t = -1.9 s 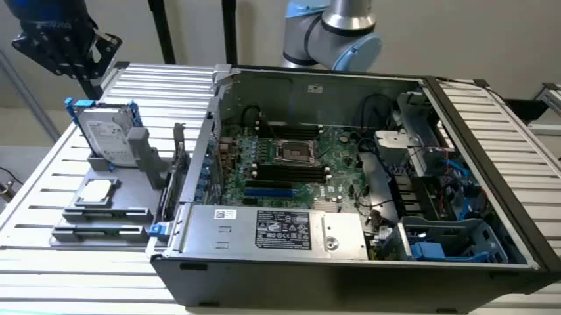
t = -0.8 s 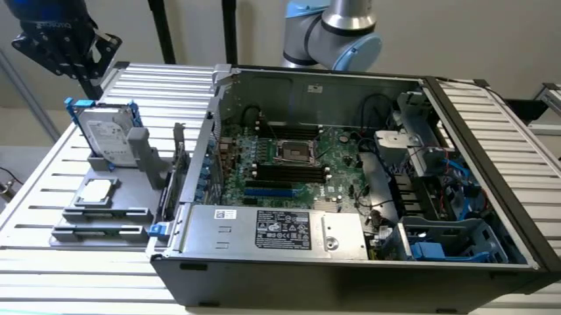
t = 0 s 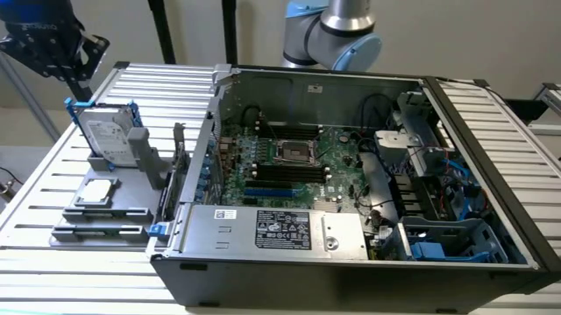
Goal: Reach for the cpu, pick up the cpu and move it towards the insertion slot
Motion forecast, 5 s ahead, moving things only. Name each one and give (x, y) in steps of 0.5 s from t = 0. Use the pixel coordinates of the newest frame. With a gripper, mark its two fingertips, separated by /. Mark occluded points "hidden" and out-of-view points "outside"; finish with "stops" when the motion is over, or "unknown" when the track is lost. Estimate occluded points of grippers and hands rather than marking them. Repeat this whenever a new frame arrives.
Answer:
gripper: (83, 100)/(83, 100) (75, 103)/(75, 103) (71, 107)/(70, 107) (68, 112)/(67, 112) (63, 117)/(63, 117) (58, 121)/(58, 121) (55, 122)/(55, 122) (57, 122)/(52, 122) (66, 122)/(44, 122) (72, 123)/(38, 123) (77, 127)/(39, 126)

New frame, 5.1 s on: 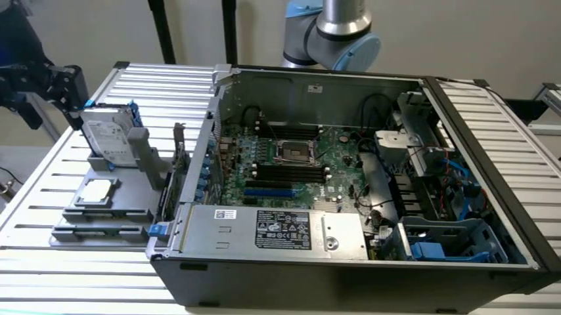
gripper: (77, 128)/(39, 127) (80, 132)/(43, 132) (83, 137)/(46, 136) (86, 141)/(49, 140) (88, 145)/(52, 144) (90, 149)/(55, 148) (92, 153)/(57, 153) (94, 158)/(59, 157) (96, 162)/(62, 162) (99, 166)/(66, 166) (102, 170)/(69, 170)

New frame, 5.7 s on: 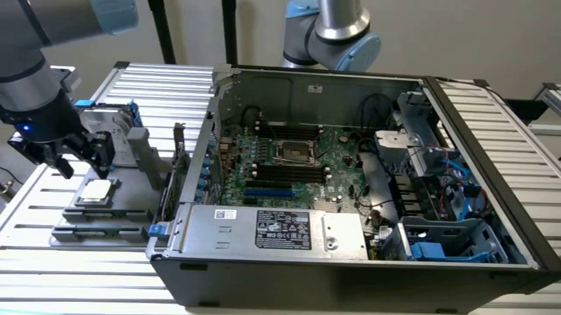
gripper: (104, 177)/(71, 177) (105, 181)/(73, 181) (107, 185)/(75, 185) (109, 187)/(78, 187) (110, 188)/(79, 188) (107, 189)/(76, 188) (108, 190)/(76, 189) stops

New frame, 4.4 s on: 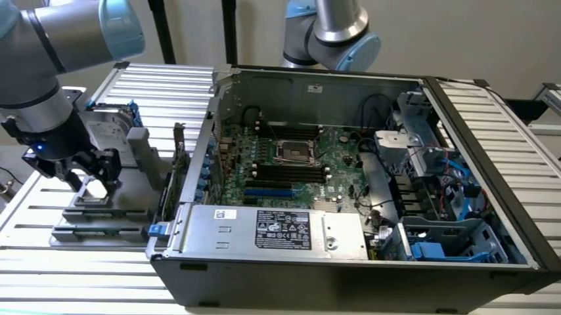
square silver CPU: (96, 191) (96, 191) (96, 191) (96, 191) (96, 191) (96, 191) (96, 191) (96, 191) (95, 189) (93, 186) (89, 177)
gripper: (110, 190)/(79, 189) (111, 190)/(80, 189) (112, 190)/(81, 190) (112, 191)/(81, 190) (112, 191)/(82, 190) (112, 191)/(82, 191) (110, 192)/(85, 191) (109, 192)/(85, 191) (110, 192)/(85, 191) (106, 187)/(82, 186) (101, 179)/(76, 178)

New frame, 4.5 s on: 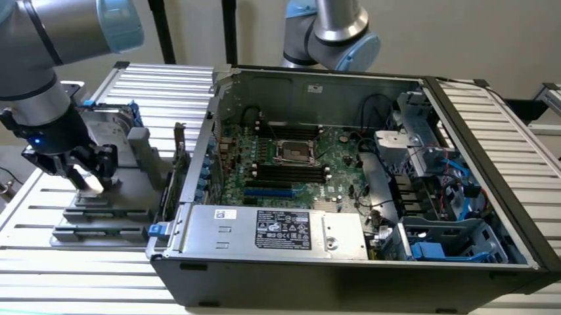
square silver CPU: (93, 186) (89, 177) (86, 168) (82, 160) (79, 151) (81, 142) (89, 135) (103, 130) (116, 126) (130, 122) (144, 119)
gripper: (106, 187)/(82, 186) (101, 179)/(76, 178) (97, 171)/(71, 170) (94, 162)/(67, 162) (94, 153)/(66, 152) (98, 143)/(69, 142) (108, 134)/(78, 133) (121, 130)/(91, 129) (134, 126)/(104, 125) (148, 122)/(118, 121) (163, 119)/(132, 118)

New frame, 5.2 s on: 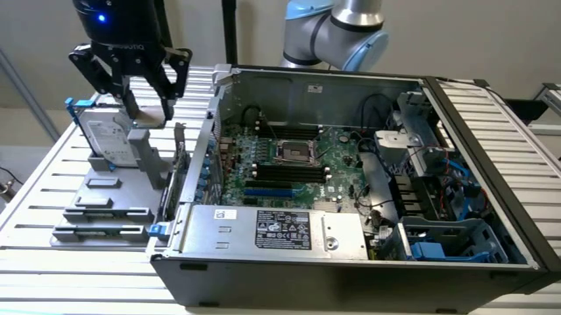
square silver CPU: (150, 117) (166, 116) (182, 114) (198, 114) (215, 114) (230, 114) (247, 113) (261, 111) (275, 109) (285, 105) (291, 101)
gripper: (169, 117)/(138, 116) (184, 115)/(153, 114) (200, 115)/(169, 114) (216, 115)/(185, 114) (231, 115)/(201, 114) (247, 115)/(217, 114) (262, 114)/(232, 113) (277, 113)/(248, 112) (289, 110)/(261, 109) (298, 106)/(270, 105) (304, 102)/(277, 101)

